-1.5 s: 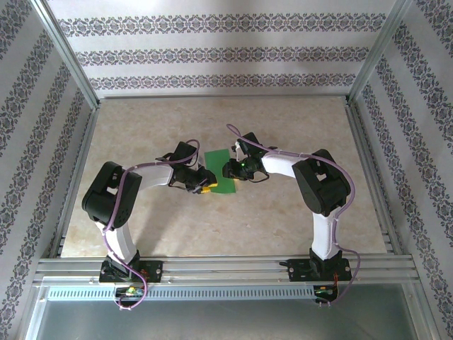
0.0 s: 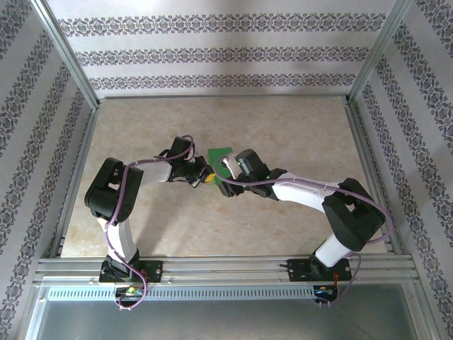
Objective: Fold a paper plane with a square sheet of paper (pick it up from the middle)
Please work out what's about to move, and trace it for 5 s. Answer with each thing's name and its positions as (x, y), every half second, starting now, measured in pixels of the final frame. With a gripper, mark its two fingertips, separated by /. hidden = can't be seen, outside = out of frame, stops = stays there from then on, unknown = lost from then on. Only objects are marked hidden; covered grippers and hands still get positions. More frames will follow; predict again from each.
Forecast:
green sheet of paper: (221, 169) (219, 171) (218, 172) (216, 174) (214, 180) (213, 186) stops
robot's left gripper: (214, 176)/(214, 175) (214, 176)/(214, 175) (213, 176)/(214, 174) (200, 165)/(205, 159) (210, 173)/(214, 171) (209, 177)/(210, 177) stops
robot's right gripper: (222, 185)/(232, 178) (218, 192)/(227, 180) (220, 185)/(222, 183) (216, 191)/(216, 191) (211, 199)/(212, 198) (214, 198)/(216, 197) (216, 194)/(217, 193) (219, 193)/(220, 193) stops

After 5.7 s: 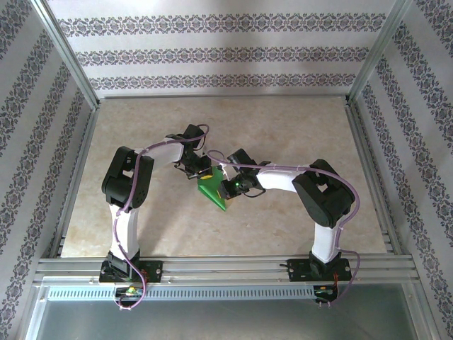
robot's left gripper: (210, 177)/(210, 177) (208, 177)/(211, 175) (202, 176)/(206, 174) (213, 186)/(216, 184) (211, 193)/(213, 191) stops
robot's right gripper: (220, 194)/(222, 194) (220, 194)/(222, 194) (220, 195)/(222, 194) (220, 195)/(222, 194) (220, 195)/(222, 194) (220, 195)/(222, 194) (220, 193)/(223, 192) (218, 187)/(220, 187) (214, 201)/(216, 201) (216, 205)/(218, 205) (217, 206)/(219, 206)

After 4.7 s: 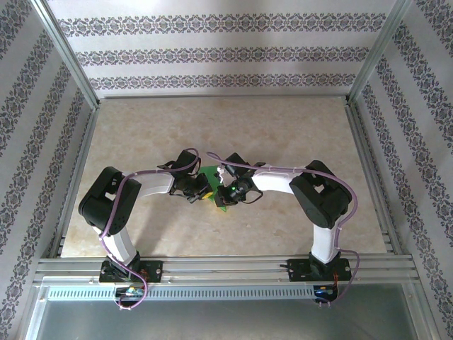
green sheet of paper: (212, 185) (212, 185) (213, 185) (213, 185) (213, 184) (213, 183) (213, 183) (214, 182) (214, 174) stops
robot's left gripper: (211, 194)/(211, 194) (211, 194)/(211, 194) (211, 194)/(211, 194) (211, 194)/(211, 194) (211, 193)/(212, 193) (214, 193)/(216, 192) (213, 194)/(215, 193) (197, 184)/(199, 183) (194, 169)/(196, 167) (215, 184)/(216, 184) (214, 185)/(214, 185)
robot's right gripper: (217, 205)/(218, 205) (218, 206)/(219, 206) (222, 211)/(223, 210) (226, 210)/(227, 209) (222, 207)/(223, 207) (222, 207)/(224, 207) (223, 207)/(224, 207) (223, 207)/(225, 207) (222, 194)/(224, 194) stops

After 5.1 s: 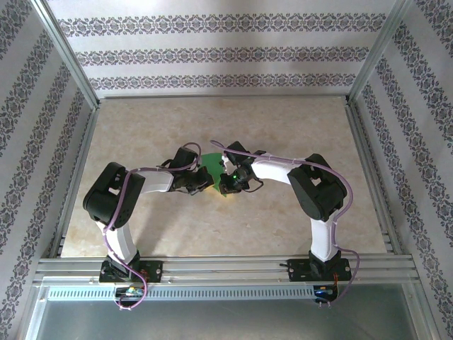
robot's left gripper: (213, 184)/(213, 184) (206, 182)/(206, 182) (204, 180)/(204, 180) (205, 180)/(205, 180) (205, 180)/(206, 179) (202, 178)/(203, 178) (203, 178)/(204, 178) (205, 175)/(207, 174) (197, 168)/(201, 166) (202, 172)/(205, 170) (204, 177)/(207, 175)
robot's right gripper: (223, 193)/(225, 192) (223, 192)/(225, 192) (219, 189)/(221, 189) (213, 185)/(215, 185) (214, 188)/(216, 188) (214, 188)/(216, 188) (223, 198)/(225, 198) (223, 195)/(224, 195) (217, 184)/(219, 184) (221, 189)/(223, 189) (222, 190)/(224, 190)

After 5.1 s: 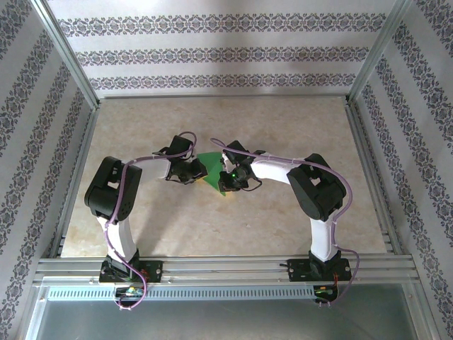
robot's left gripper: (202, 177)/(205, 175) (197, 174)/(201, 173) (197, 178)/(202, 174) (200, 180)/(204, 177) (204, 176)/(207, 174) (207, 174)/(207, 173) (209, 170)/(209, 170) (207, 173)/(207, 172) (206, 173)/(207, 172) (202, 173)/(206, 169) (193, 169)/(197, 165)
robot's right gripper: (222, 190)/(224, 190) (223, 190)/(226, 190) (223, 192)/(225, 191) (223, 192)/(225, 192) (223, 192)/(226, 192) (223, 184)/(232, 183) (220, 181)/(231, 175) (219, 188)/(227, 182) (223, 187)/(229, 183) (224, 187)/(227, 186) (223, 188)/(226, 186)

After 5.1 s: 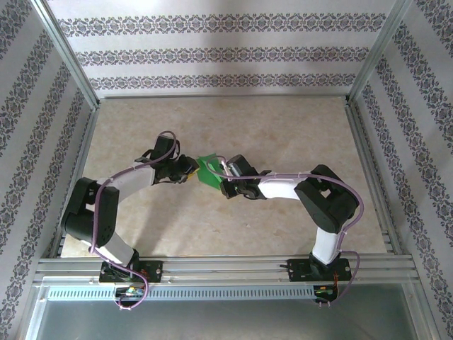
robot's left gripper: (194, 173)/(198, 168) (206, 174)/(209, 171) (210, 176)/(213, 173) (213, 173)/(215, 171) (217, 173)/(219, 171) stops

